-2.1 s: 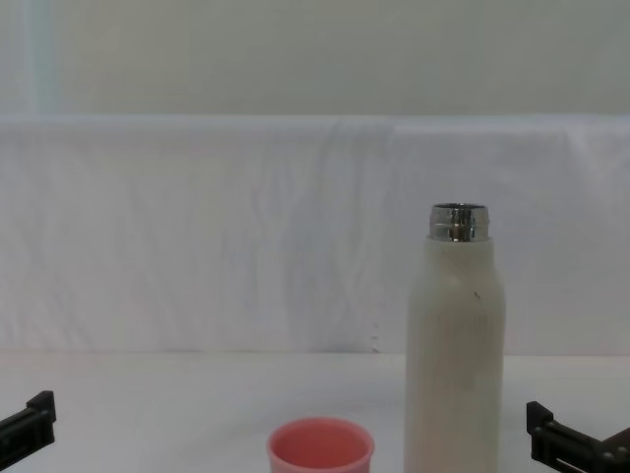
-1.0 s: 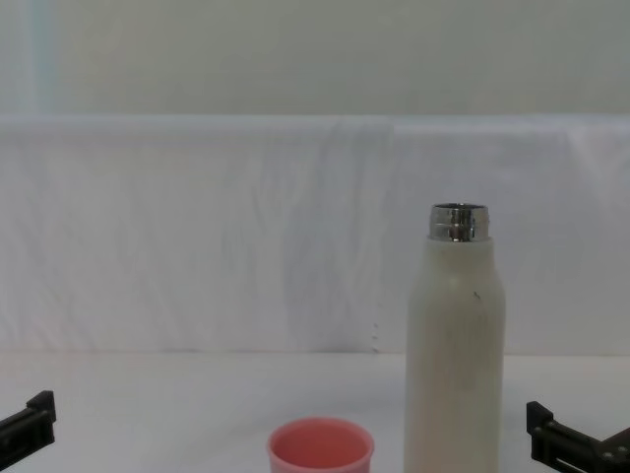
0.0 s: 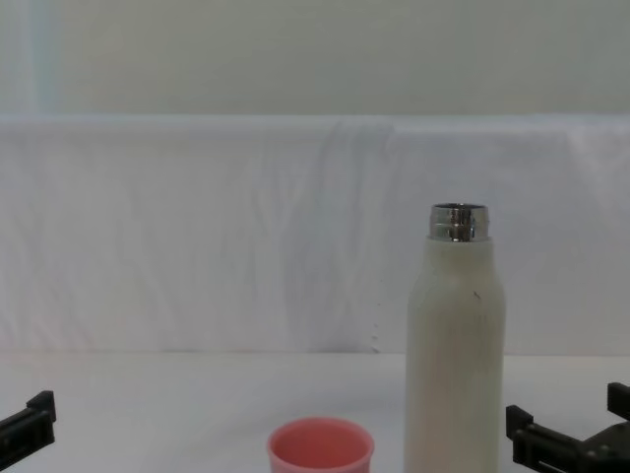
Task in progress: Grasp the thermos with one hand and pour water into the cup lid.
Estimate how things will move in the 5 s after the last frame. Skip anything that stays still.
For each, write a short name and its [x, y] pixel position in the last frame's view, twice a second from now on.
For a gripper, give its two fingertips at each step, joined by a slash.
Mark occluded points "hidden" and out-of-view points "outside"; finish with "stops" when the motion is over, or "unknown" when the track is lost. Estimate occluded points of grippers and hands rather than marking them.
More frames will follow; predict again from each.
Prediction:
robot's right gripper: [509, 406]/[607, 389] [492, 392]/[580, 378] [462, 383]/[544, 367] [444, 380]/[523, 364] [438, 382]/[516, 366] [425, 373]/[502, 358] [416, 373]/[491, 357] [405, 365]/[479, 350] [397, 356]/[472, 342] stops

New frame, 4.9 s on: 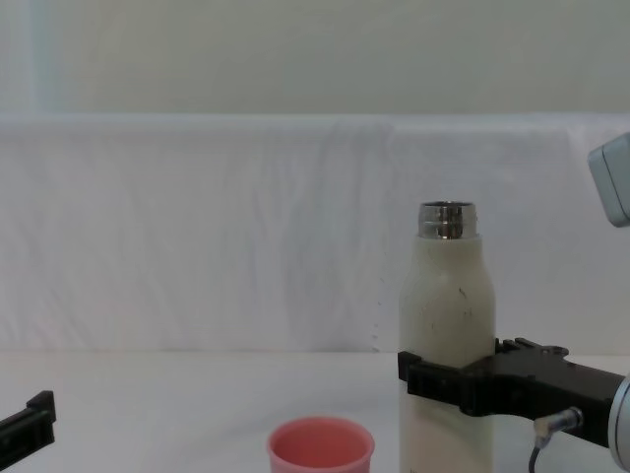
white thermos with steel neck: [447, 354] [455, 351] [487, 331] [508, 331] [511, 353] [498, 374] [497, 380] [495, 384] [489, 387] [486, 391] [488, 392]
robot's right gripper: [400, 356]/[471, 342] [409, 348]/[480, 334] [439, 328]/[511, 305] [459, 349]/[525, 298] [461, 380]/[516, 309] [451, 406]/[495, 324] [454, 418]/[489, 330] [458, 425]/[483, 331] [454, 429]/[475, 333] [459, 437]/[473, 339] [466, 442]/[473, 342]

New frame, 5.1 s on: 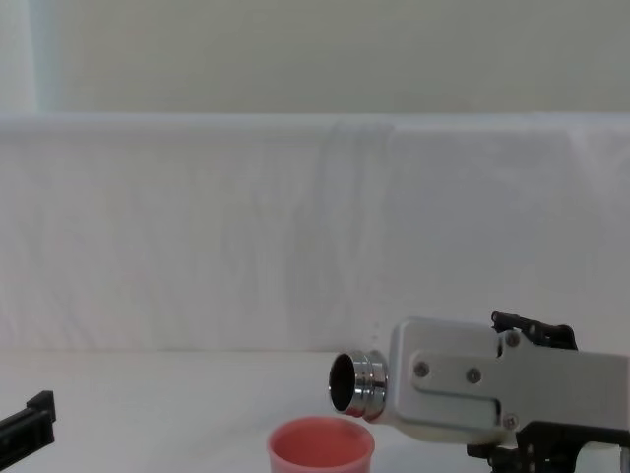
white thermos with steel neck: [488, 392] [490, 388] [490, 382] [489, 381] [487, 380] [484, 380] [483, 379] [485, 377] [485, 376] [486, 378] [488, 381]
robot's right gripper: [466, 442]/[473, 342] [470, 439]/[473, 339] [472, 433]/[473, 333] [474, 432]/[473, 331] [475, 432]/[471, 331] [474, 431]/[468, 329] [475, 429]/[468, 328] [477, 425]/[469, 324] [478, 425]/[469, 324] [479, 427]/[471, 326] [481, 430]/[472, 329]

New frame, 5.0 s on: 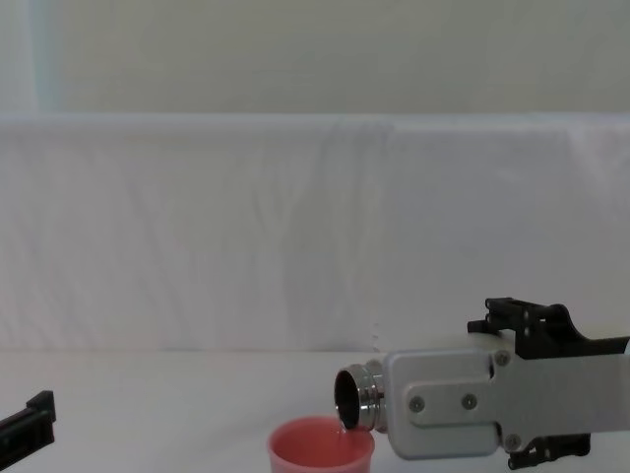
white thermos with steel neck: [488, 381] [489, 382] [499, 359] [502, 340] [505, 321] [502, 307] [475, 316] [458, 330] [451, 342] [448, 348] [447, 352]
robot's right gripper: [481, 430]/[472, 329] [481, 431]/[472, 331] [477, 406]/[486, 308] [487, 363]/[524, 275] [476, 327]/[537, 264] [453, 311]/[524, 277] [427, 308]/[499, 292] [410, 325]/[482, 315] [405, 338]/[476, 329] [401, 348]/[471, 338] [400, 357]/[470, 346]

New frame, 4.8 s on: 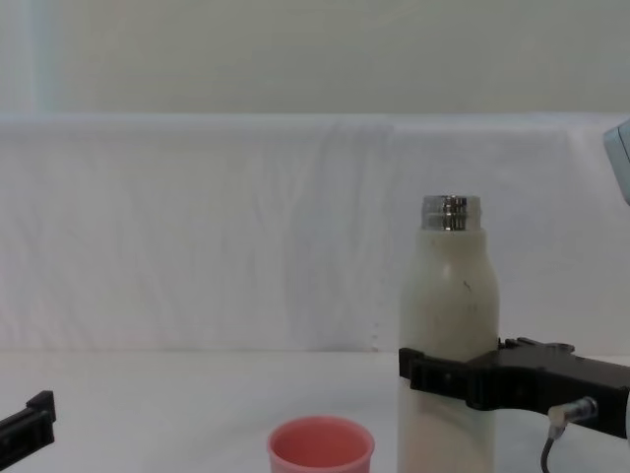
white thermos with steel neck: [448, 351] [446, 354] [445, 356] [445, 357] [445, 358] [442, 358] [449, 358] [456, 358] stops
robot's right gripper: [401, 352]/[471, 342] [398, 360]/[468, 348] [396, 364]/[466, 350] [396, 366]/[465, 352] [394, 366]/[468, 352] [394, 367]/[467, 352] [403, 373]/[477, 355] [429, 371]/[503, 355] [439, 377]/[515, 359] [483, 389]/[563, 369] [426, 437]/[510, 409]

